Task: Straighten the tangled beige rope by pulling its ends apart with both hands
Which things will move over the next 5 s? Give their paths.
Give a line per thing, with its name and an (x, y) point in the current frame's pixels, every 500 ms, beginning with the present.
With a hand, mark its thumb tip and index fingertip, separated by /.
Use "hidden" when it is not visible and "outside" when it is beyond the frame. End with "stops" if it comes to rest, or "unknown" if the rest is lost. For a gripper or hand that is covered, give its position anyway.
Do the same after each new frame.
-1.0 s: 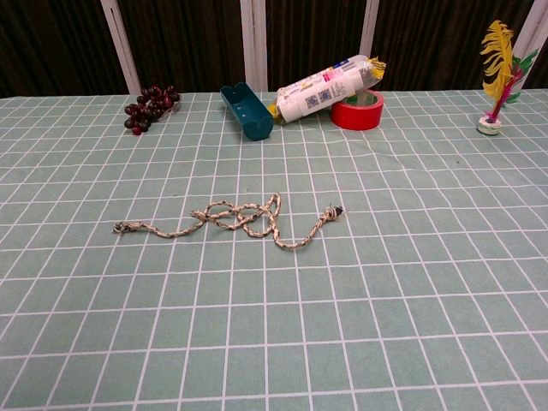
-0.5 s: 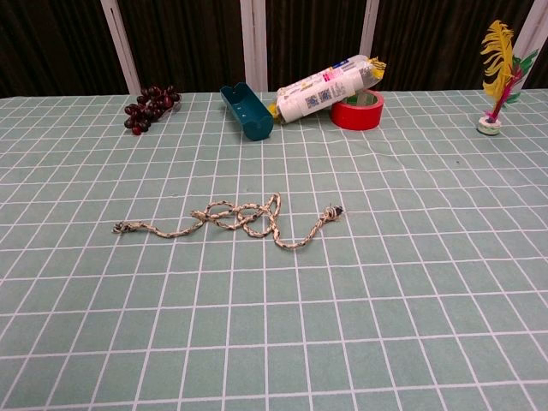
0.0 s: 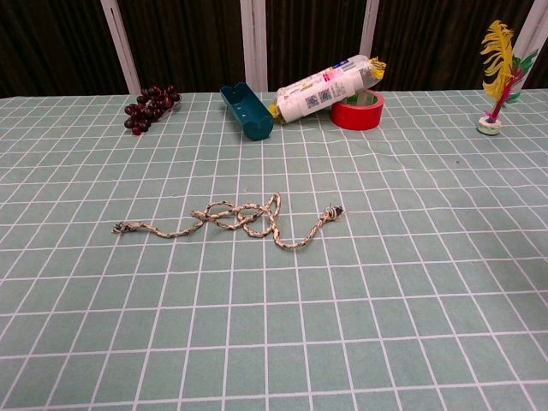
beige braided rope: (240, 221) (240, 221) (240, 221) (240, 221) (240, 221) (240, 221) (241, 222) (243, 221) (246, 223) (248, 223) (252, 223)
left robot hand: outside outside outside outside outside outside outside outside (42, 180)/(56, 156) (146, 220)/(154, 202) (165, 236)/(170, 223)
right robot hand: outside (419, 205)/(401, 185) (362, 237)/(351, 221) (323, 250)/(316, 237) (305, 248)/(301, 237) (304, 249)/(303, 241) (302, 252)/(305, 245) (312, 247)/(316, 240) (322, 253)/(325, 245) (331, 246)/(335, 238) (335, 240)/(338, 232)

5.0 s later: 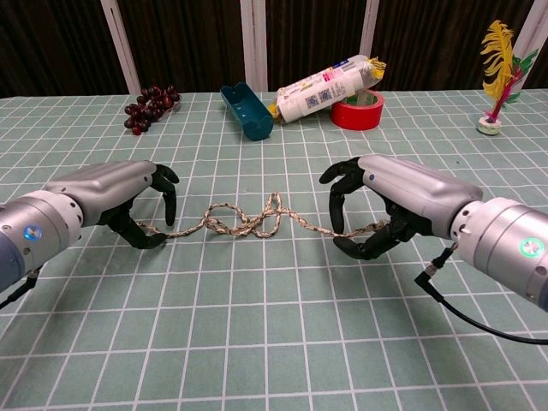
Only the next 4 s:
beige braided rope: (252, 223) (255, 223) (258, 222) (260, 201) (264, 187) (271, 194) (282, 221) (310, 244) (317, 248)
left robot hand: (165, 236)/(170, 223) (170, 239)/(170, 232) (154, 228)/(154, 221) (92, 172)/(92, 165) (0, 164)/(0, 155) (0, 201)/(0, 194) (8, 235)/(8, 228) (2, 246)/(15, 220) outside
right robot hand: (335, 240)/(338, 232) (340, 236)/(343, 229) (347, 227)/(350, 219) (424, 187)/(427, 180) (527, 169)/(533, 162) outside outside outside outside

